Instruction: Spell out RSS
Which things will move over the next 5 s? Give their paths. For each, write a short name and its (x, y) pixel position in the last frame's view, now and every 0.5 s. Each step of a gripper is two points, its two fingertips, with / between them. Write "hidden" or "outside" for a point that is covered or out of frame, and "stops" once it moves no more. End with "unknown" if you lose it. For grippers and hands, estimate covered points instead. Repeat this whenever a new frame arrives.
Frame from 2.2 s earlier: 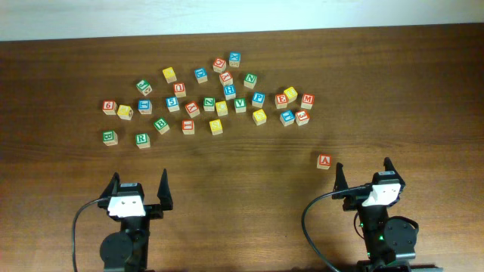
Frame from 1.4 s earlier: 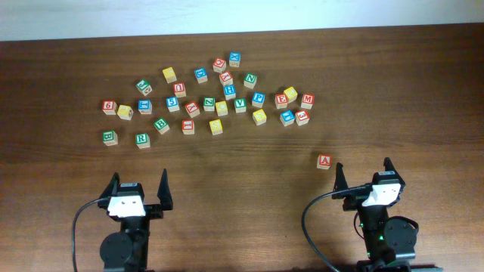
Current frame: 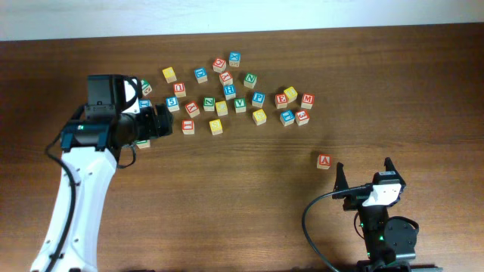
green letter R block: (143, 141) hidden (143, 141) (143, 141) (163, 140) hidden (213, 178) stops
robot's left gripper: (130, 125)/(167, 118) (131, 149)/(162, 137) (128, 141)/(149, 136) (134, 140)/(148, 136) (150, 136)/(156, 134) (214, 173)/(221, 172) (191, 167)/(223, 165) (128, 142)/(166, 123) (94, 171)/(123, 139) stops
robot's right gripper: (339, 163)/(380, 161) (339, 163)/(380, 161) (339, 163)/(380, 161) (339, 163)/(380, 161) (339, 163)/(380, 161) (339, 163)/(380, 161) (339, 163)/(380, 161) (302, 184)/(329, 161) (310, 97)/(348, 84) (251, 119)/(279, 112) (249, 122)/(268, 116)

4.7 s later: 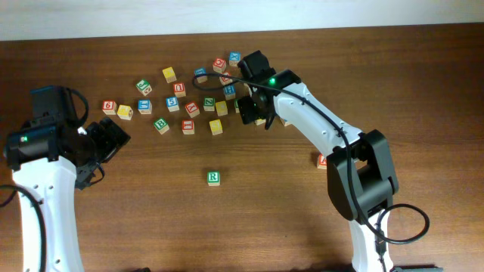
yellow letter S block: (259, 117) hidden hidden (239, 178) hidden (234, 178) stops
yellow letter S block: (216, 127) (216, 127) hidden hidden (216, 127) hidden hidden hidden hidden hidden (275, 165)
robot's right gripper: (249, 115)/(272, 109) (253, 122)/(265, 119) (261, 132)/(269, 130) (231, 181)/(240, 180) (225, 179)/(235, 178) (206, 141)/(227, 137) (208, 126)/(226, 124) (228, 128)/(237, 127) (219, 131)/(235, 120) (228, 133)/(236, 129) (271, 166)/(278, 164)

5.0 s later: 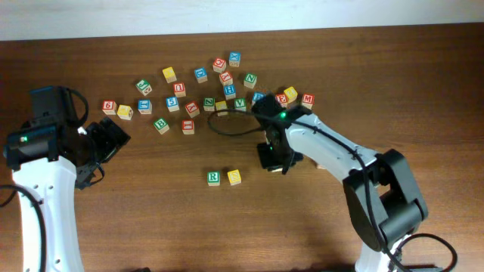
green letter R block: (213, 178) (213, 178) (213, 178) (213, 178) (214, 178) (219, 178) (223, 178) (224, 177) stops
yellow letter S block: (275, 165) hidden hidden hidden (252, 173) stops
robot's left gripper: (94, 171)/(123, 139) (94, 171)/(123, 139) (94, 171)/(124, 139) (94, 171)/(123, 139) (182, 178)/(182, 178) (211, 183)/(211, 183) (214, 182)/(214, 182) (215, 178)/(215, 178) (215, 179)/(215, 179) (218, 179)/(218, 179) (213, 155)/(213, 155)
robot's right gripper: (271, 166)/(278, 164) (249, 175)/(259, 173) (246, 181)/(256, 179) (284, 142)/(321, 143) (298, 150)/(301, 150) (261, 168)/(261, 168) (254, 172)/(254, 172) (254, 173)/(254, 173) (261, 174)/(261, 174) (260, 176)/(260, 176) (276, 172)/(279, 173)

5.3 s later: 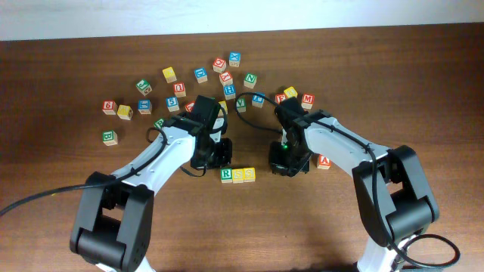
robot's left gripper: (226, 163)/(226, 163) (224, 165)/(224, 165) (201, 170)/(201, 170) (218, 178)/(218, 178) (218, 176)/(218, 176) (220, 180)/(220, 180) (220, 179)/(220, 179) (217, 180)/(217, 180) (155, 187)/(188, 178) (150, 190)/(191, 180) (150, 190)/(191, 180)
robot's right gripper: (276, 172)/(279, 173) (276, 172)/(279, 173) (274, 172)/(277, 173) (262, 173)/(265, 174) (263, 174)/(265, 174) (261, 177)/(262, 177) (260, 175)/(260, 175) (266, 177)/(268, 178) (320, 183)/(357, 188) (338, 188)/(383, 198) (340, 161)/(380, 159)

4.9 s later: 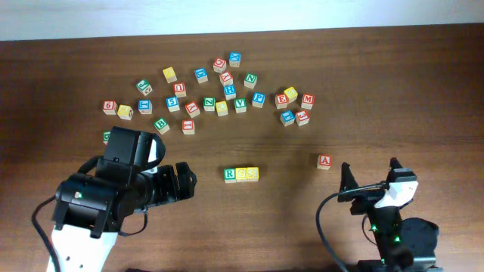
robot's left gripper: (150, 190)/(191, 180) (150, 190)/(191, 180) (150, 190)/(191, 180) (130, 171)/(172, 172) (121, 169)/(165, 173) (121, 173)/(162, 171) (117, 174)/(158, 170) stops

